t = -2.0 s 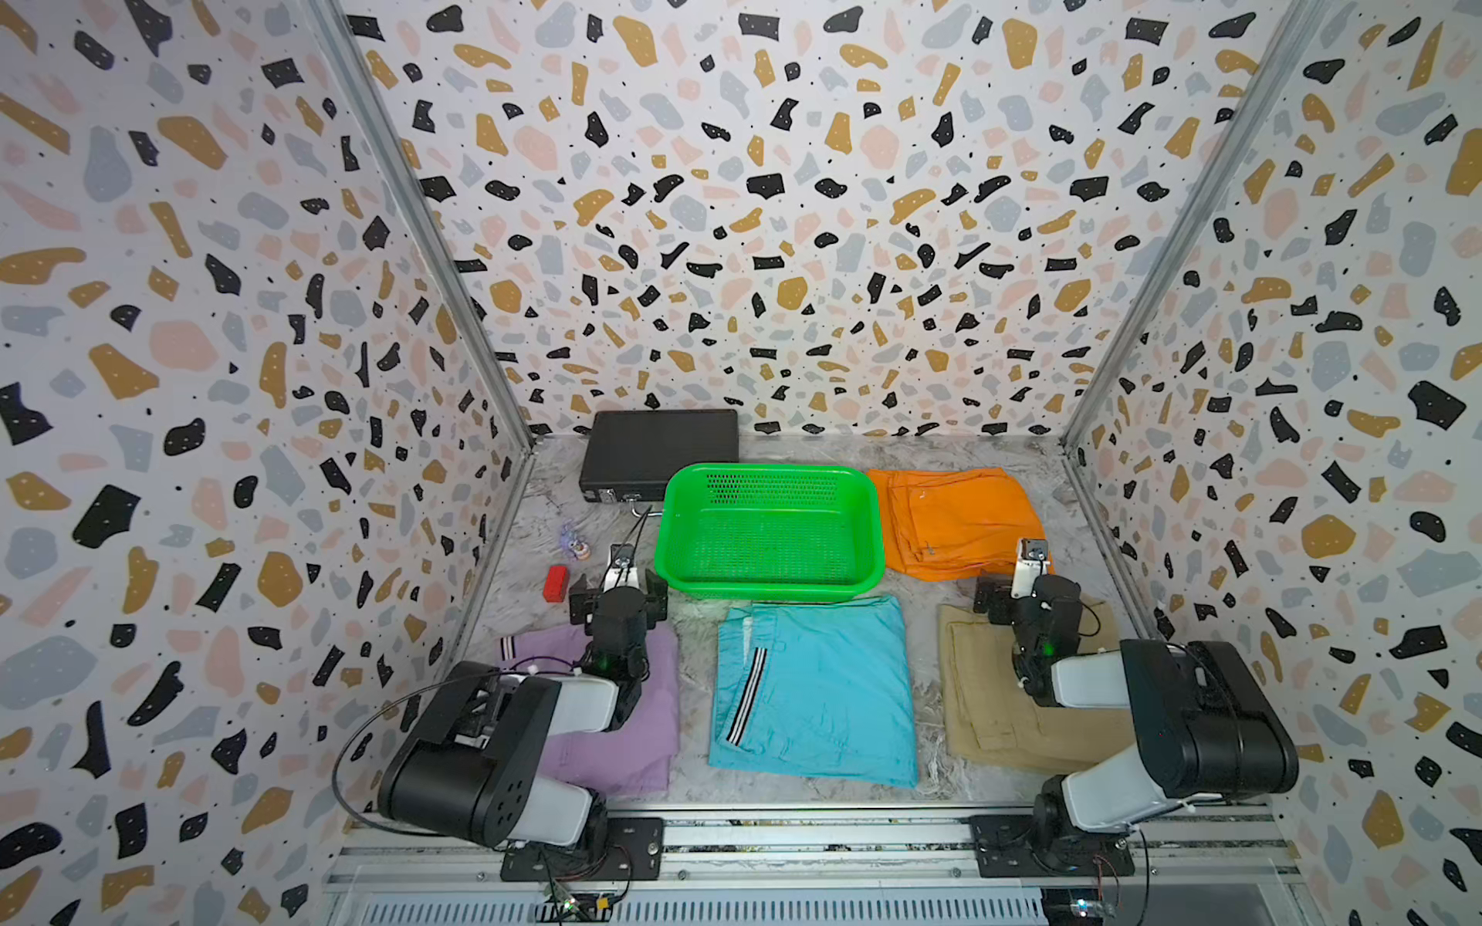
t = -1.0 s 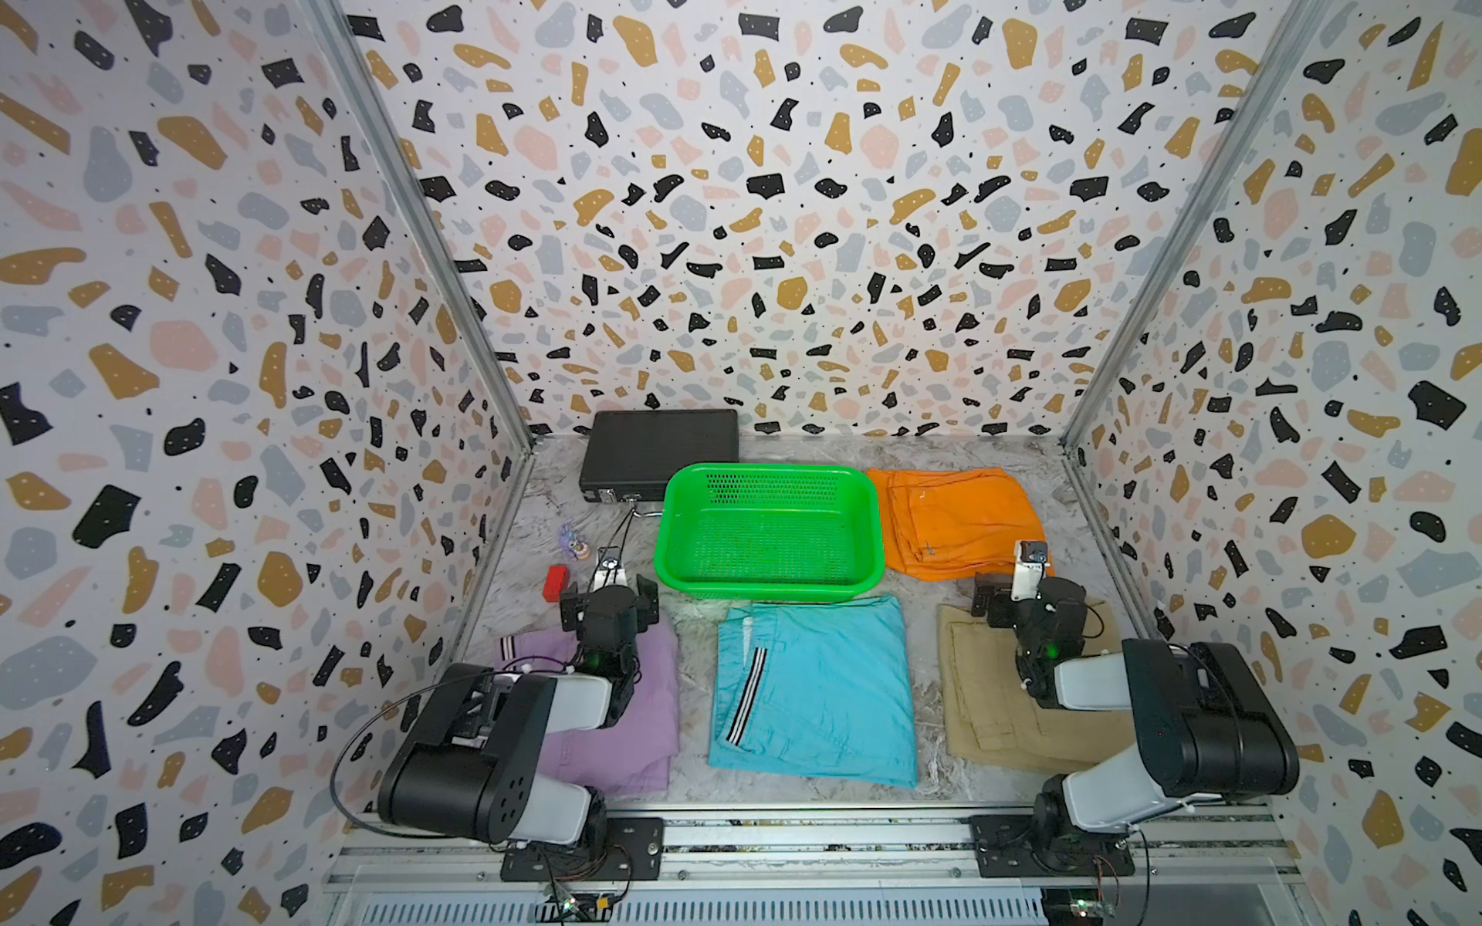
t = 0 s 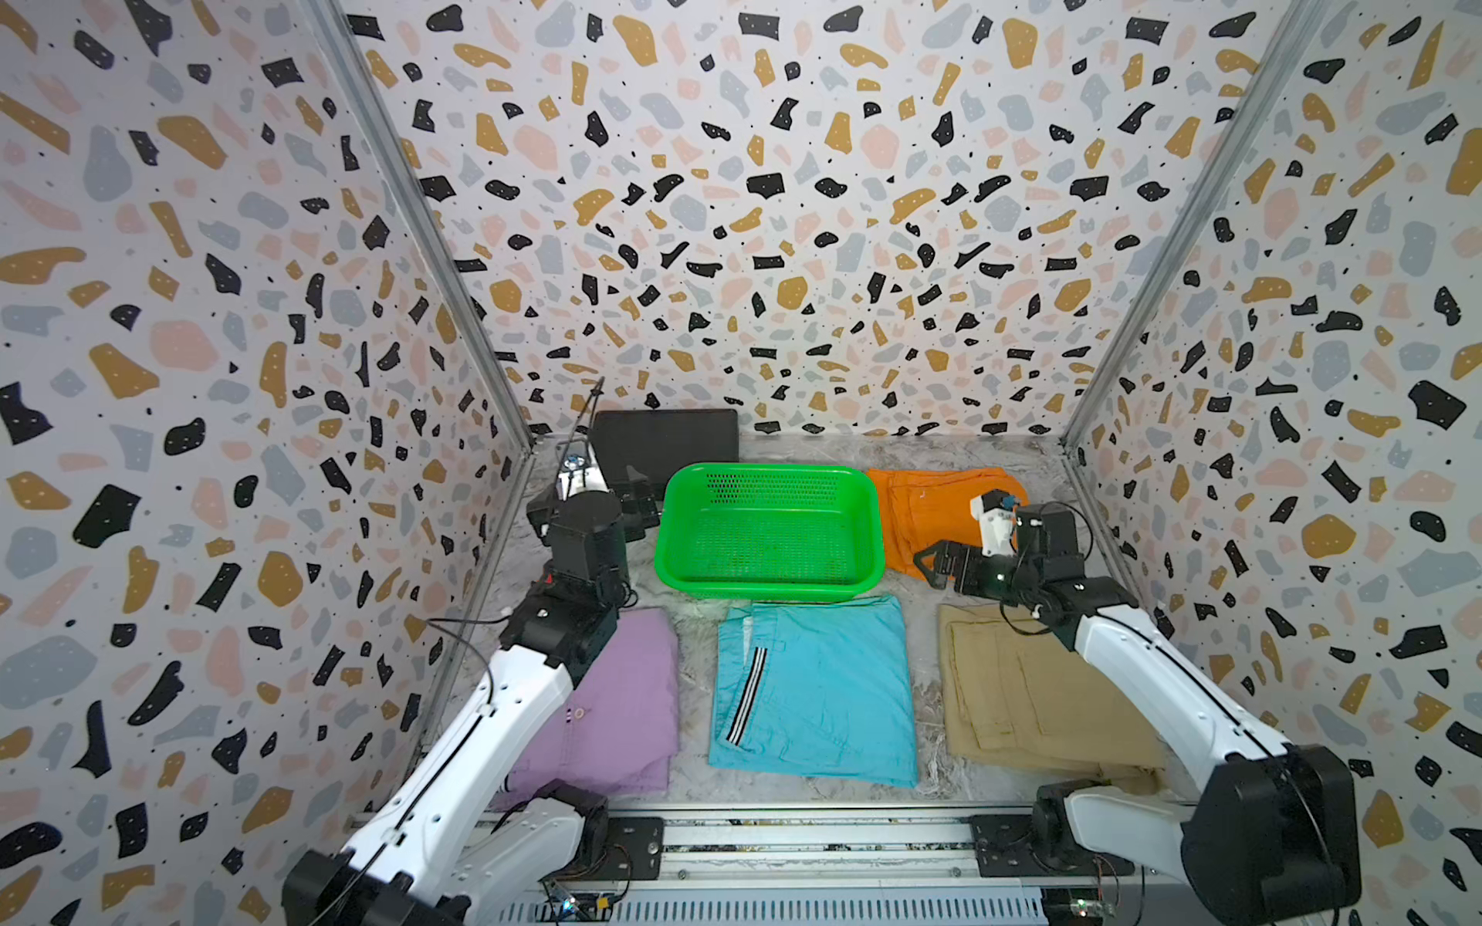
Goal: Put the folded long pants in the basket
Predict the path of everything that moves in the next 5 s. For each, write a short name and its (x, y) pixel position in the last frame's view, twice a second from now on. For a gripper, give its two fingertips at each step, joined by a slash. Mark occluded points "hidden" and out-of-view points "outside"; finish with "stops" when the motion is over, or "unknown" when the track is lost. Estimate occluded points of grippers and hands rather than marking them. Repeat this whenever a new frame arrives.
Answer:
turquoise folded pants: (813, 690) (813, 690) (813, 690) (817, 690) (824, 683) (820, 681) (822, 639) (793, 543) (786, 514) (783, 525) (781, 530)
robot's left gripper: (561, 487)/(633, 471) (670, 625)/(721, 605) (679, 670)/(728, 644) (710, 674)/(754, 652) (752, 675)/(760, 670) (747, 669)/(749, 668) (743, 618)/(746, 618) (724, 524)/(727, 522) (722, 503)/(724, 501) (720, 527)/(722, 526) (702, 527)/(740, 504)
robot's right gripper: (916, 557)/(961, 566) (894, 637)/(933, 653) (873, 664)/(908, 678) (888, 674)/(893, 676) (888, 665)/(892, 666) (889, 655)/(892, 656) (903, 617)/(906, 618) (862, 518)/(865, 518) (838, 486)/(841, 487) (840, 517)/(843, 517) (822, 507)/(860, 511)

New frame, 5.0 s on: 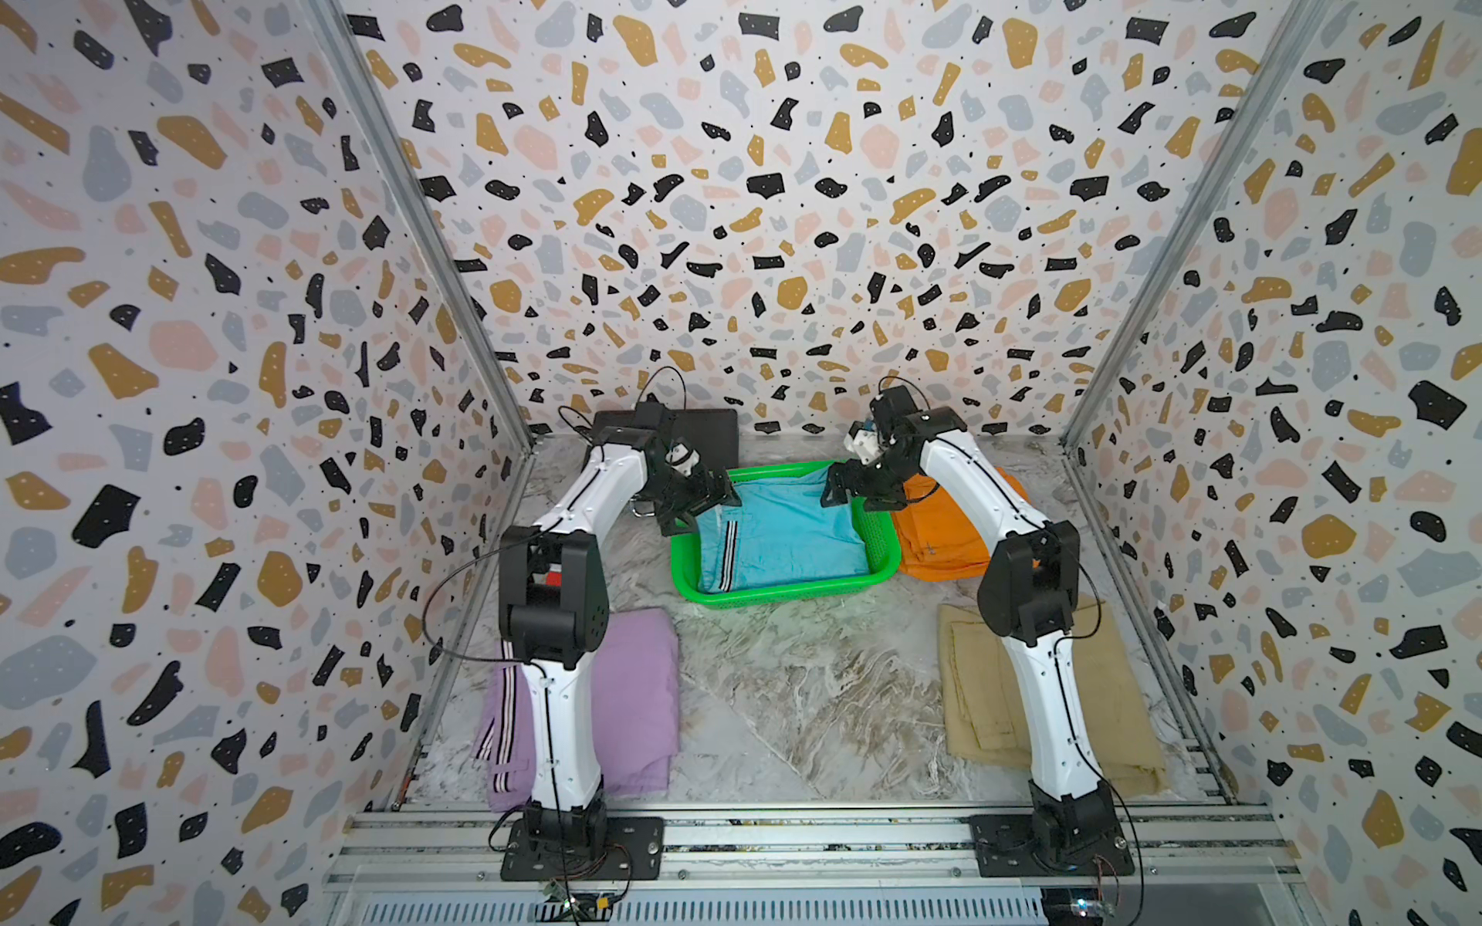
purple folded pants: (583, 706) (583, 706) (583, 706) (583, 706) (583, 706) (583, 706) (584, 706) (593, 705) (695, 696) (776, 687) (785, 685)
robot's left gripper: (699, 524)/(739, 501) (633, 529)/(688, 503) (597, 583)/(653, 553) (560, 620)/(616, 579) (549, 632)/(609, 589) (545, 620)/(606, 578) (548, 622)/(609, 580) (544, 623)/(606, 580) (567, 634)/(626, 597) (648, 717)/(688, 674) (691, 711)/(733, 678)
robot's right gripper: (821, 502)/(863, 507) (831, 520)/(873, 522) (774, 641)/(814, 627) (712, 666)/(749, 649) (655, 681)/(693, 671) (671, 638)/(717, 635) (647, 668)/(700, 669) (634, 694)/(668, 701) (768, 673)/(771, 674) (852, 675)/(855, 675) (846, 687)/(849, 687)

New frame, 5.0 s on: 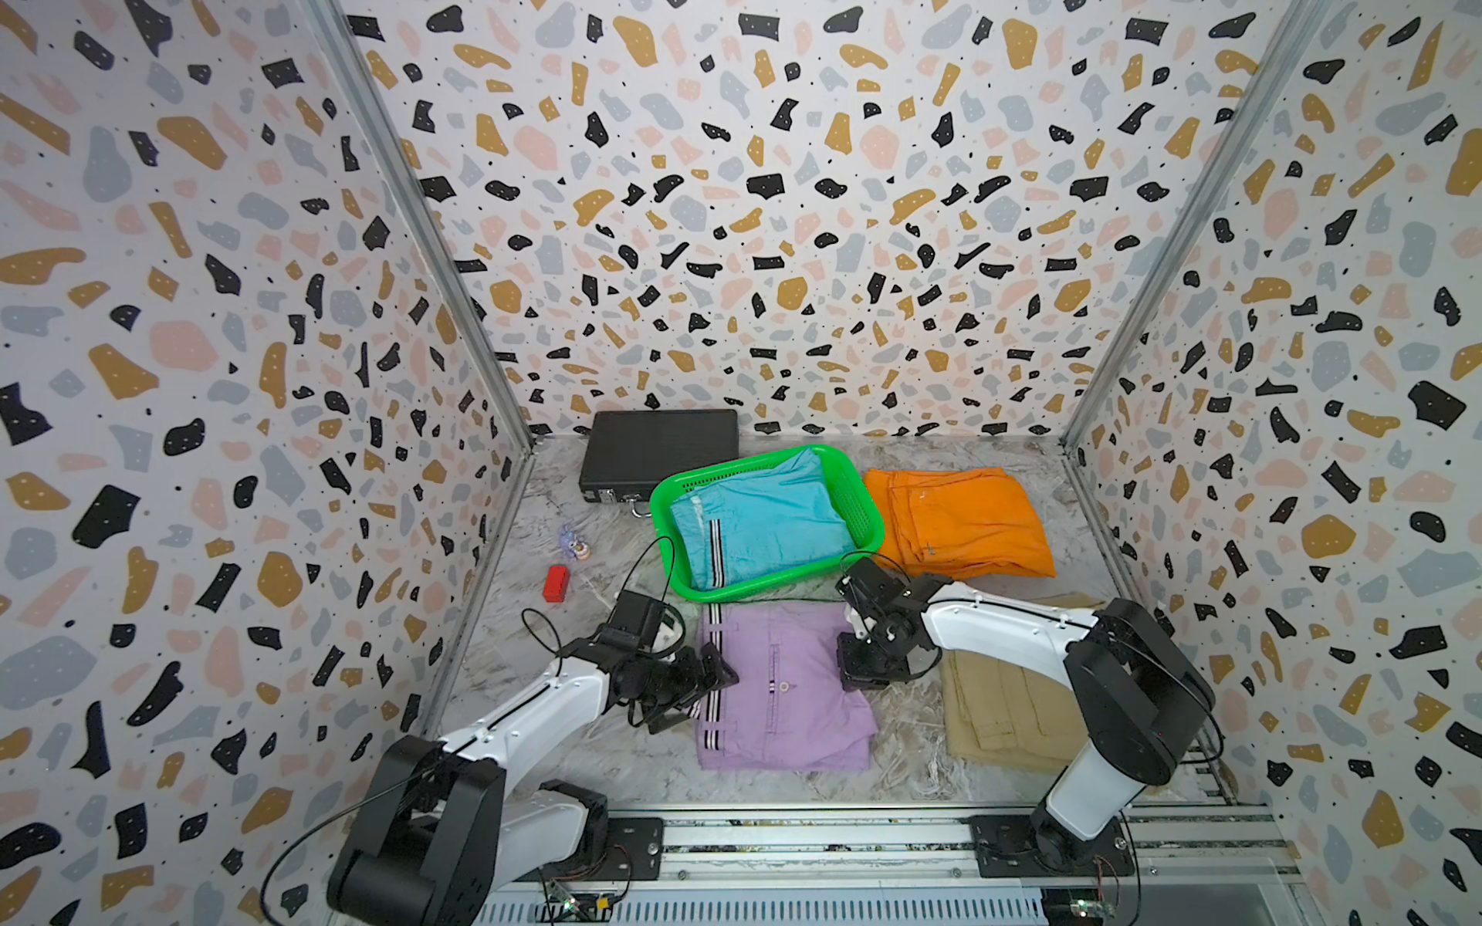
purple folded pants: (785, 685) (791, 680) (782, 660) (779, 607) (785, 552) (790, 525) (784, 501) (780, 518) (779, 523) (769, 523) (766, 523)
robot's left gripper: (695, 710)/(737, 677) (748, 681)/(750, 680) (728, 668)/(733, 665) (722, 614)/(728, 612) (735, 549)/(741, 547) (746, 541)/(752, 539) (734, 506)/(738, 503) (731, 535)/(735, 533) (732, 540)/(737, 538) (702, 541)/(729, 525) (692, 448)/(722, 430)
robot's right gripper: (845, 686)/(848, 687) (843, 686)/(846, 686) (847, 669)/(850, 669) (849, 612)/(852, 611) (839, 539)/(842, 539) (842, 526)/(845, 526) (824, 479)/(826, 479) (825, 525)/(828, 525) (833, 544)/(835, 545) (828, 540)/(848, 545) (820, 457)/(840, 457)

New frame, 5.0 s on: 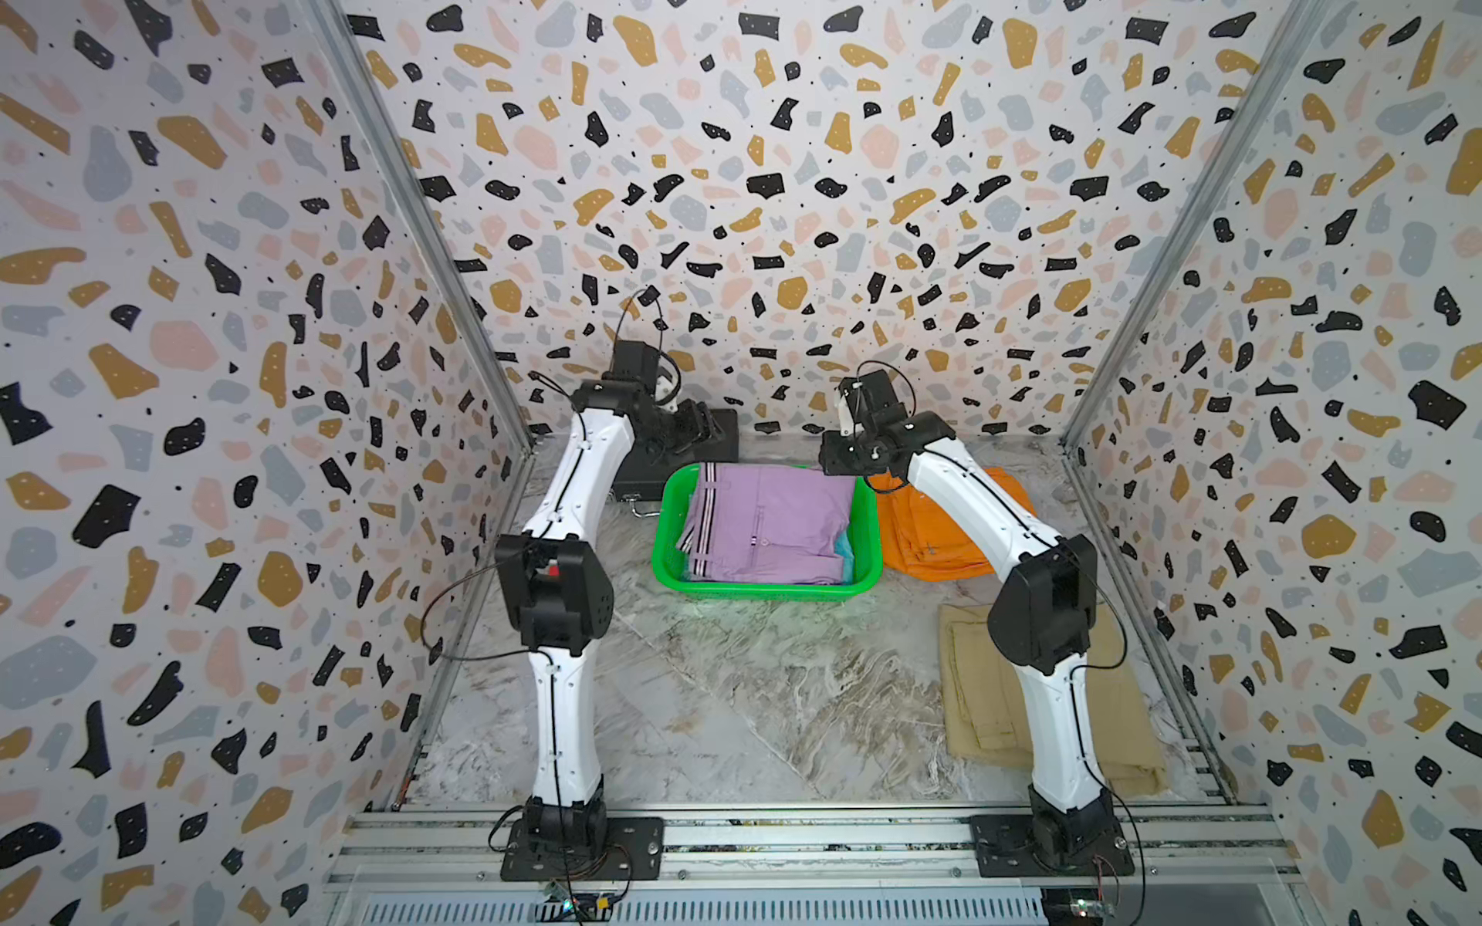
tan folded pants: (1044, 690) (1044, 690) (1044, 690) (1044, 690) (1044, 690) (1044, 690) (1046, 690) (1018, 694) (941, 705) (853, 710) (838, 706)
robot's left gripper: (695, 452)/(725, 435) (713, 507)/(737, 489) (691, 473)/(732, 445) (730, 651)/(780, 631) (773, 689)/(823, 672) (861, 676)/(908, 673) (929, 682)/(977, 685) (962, 697)/(968, 697) (872, 710)/(873, 710) (771, 720)/(772, 720) (754, 715)/(755, 715)
robot's right gripper: (818, 458)/(838, 458) (816, 515)/(831, 514) (803, 479)/(847, 478) (890, 486)/(947, 488) (935, 517)/(994, 528) (961, 517)/(1023, 534) (966, 519)/(1028, 537) (968, 520)/(1030, 539) (972, 527)/(1035, 545) (937, 605)/(992, 625) (891, 657)/(923, 684)

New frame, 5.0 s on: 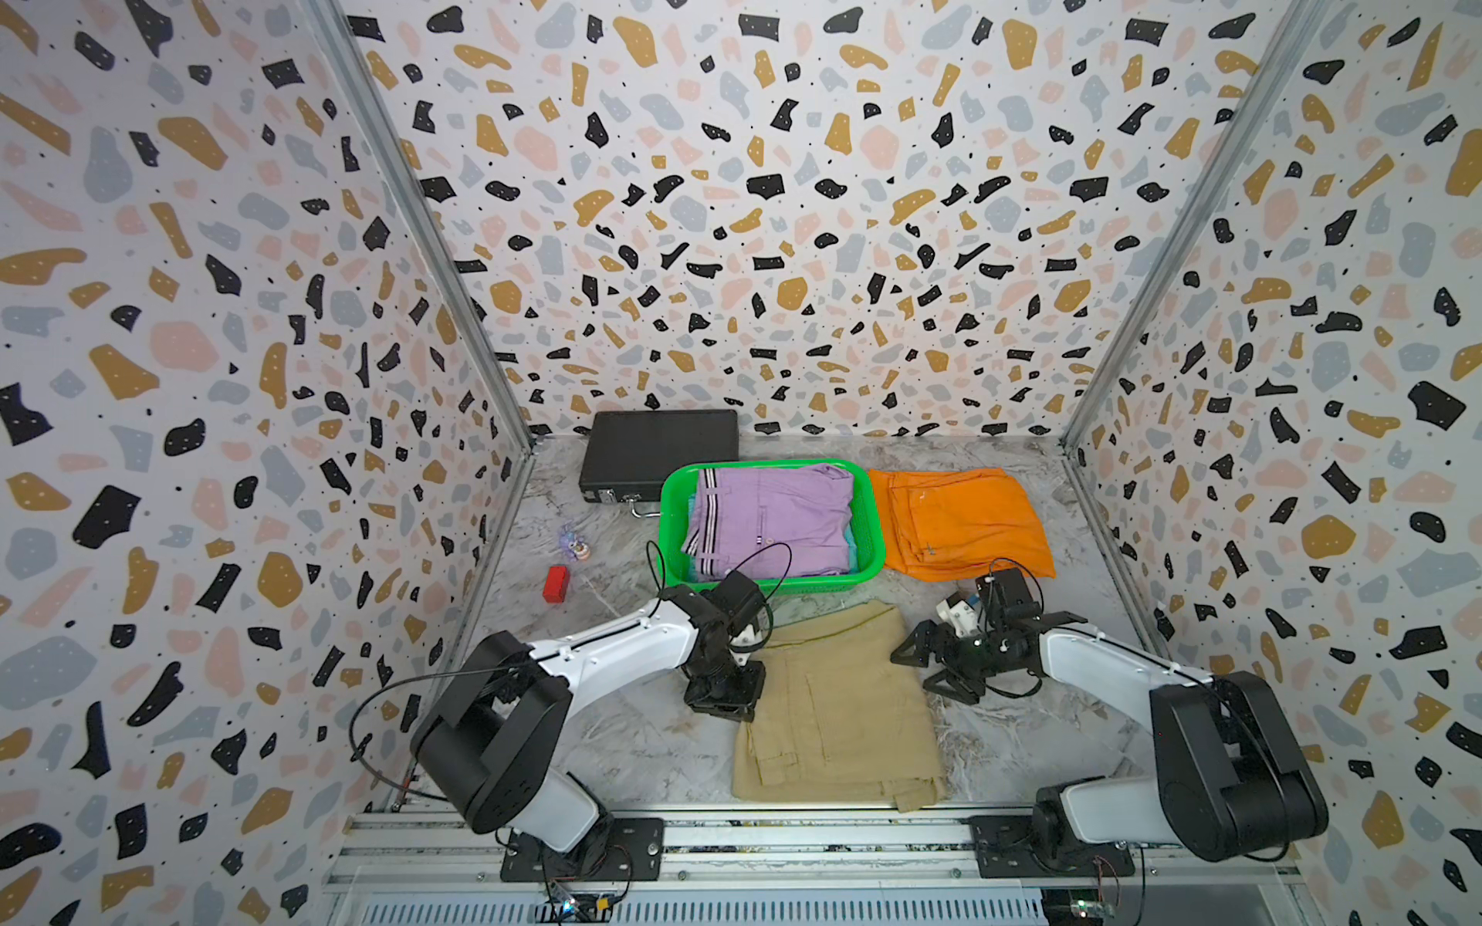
tan folded pants: (838, 706) (831, 706) (848, 664) (834, 567) (801, 512) (788, 512) (781, 507) (773, 516) stops
robot's left gripper: (754, 715)/(755, 715) (750, 716)/(752, 716) (769, 664)/(771, 664) (758, 576)/(760, 576) (737, 508)/(739, 508) (719, 508)/(720, 508) (706, 510)/(707, 510) (701, 536)/(702, 536) (674, 462)/(695, 452) (714, 479)/(727, 470) (714, 505)/(727, 496)
robot's right gripper: (892, 657)/(925, 685) (890, 681)/(892, 683) (904, 624)/(907, 626) (893, 534)/(896, 536) (851, 482)/(854, 484) (834, 483)/(838, 484) (823, 478)/(826, 480) (832, 512)/(836, 514) (841, 479)/(854, 483) (805, 467)/(811, 468) (796, 506)/(813, 508)

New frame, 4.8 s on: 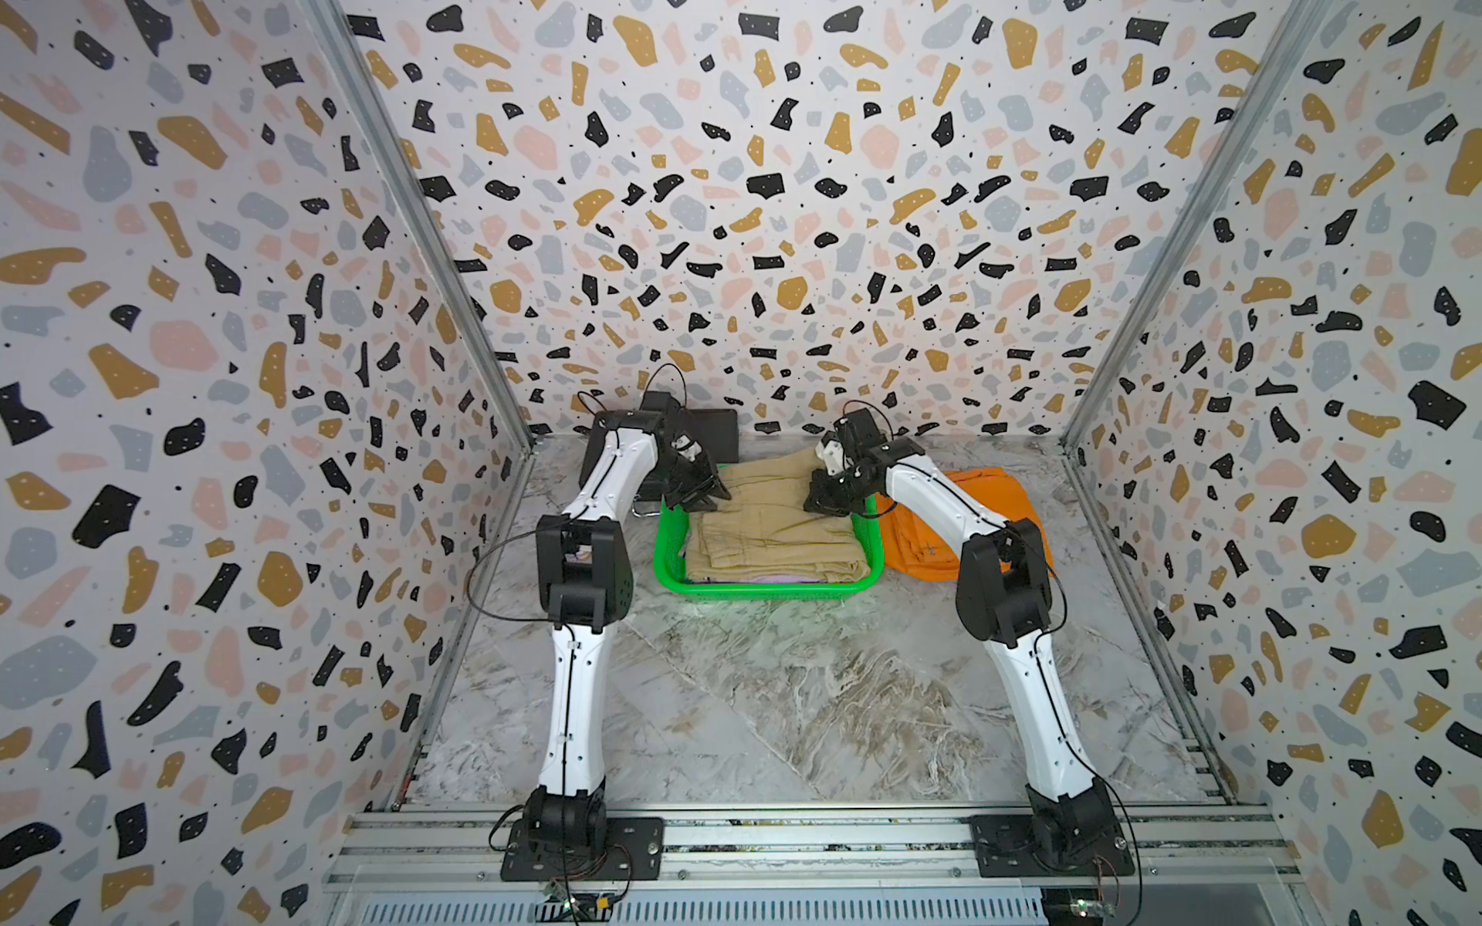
orange folded pants: (959, 523) (959, 523) (959, 523) (959, 523) (959, 523) (968, 539) (988, 626) (988, 679) (989, 692) stops
robot's left gripper: (717, 505)/(730, 496) (701, 485)/(729, 464) (655, 540)/(702, 515) (663, 611)/(706, 582) (664, 611)/(707, 581) (670, 612)/(710, 582) (721, 647)/(760, 622) (770, 683)/(812, 663) (813, 689)/(856, 672) (884, 696)/(918, 684) (890, 695)/(891, 695)
robot's right gripper: (805, 507)/(812, 509) (794, 480)/(826, 487) (945, 510)/(985, 546) (956, 587)/(994, 631) (943, 541)/(975, 581) (958, 556)/(962, 561) (997, 668)/(1006, 677) (997, 738)/(1007, 747) (964, 718)/(1005, 754) (975, 659)/(1022, 692) (974, 644)/(1023, 674)

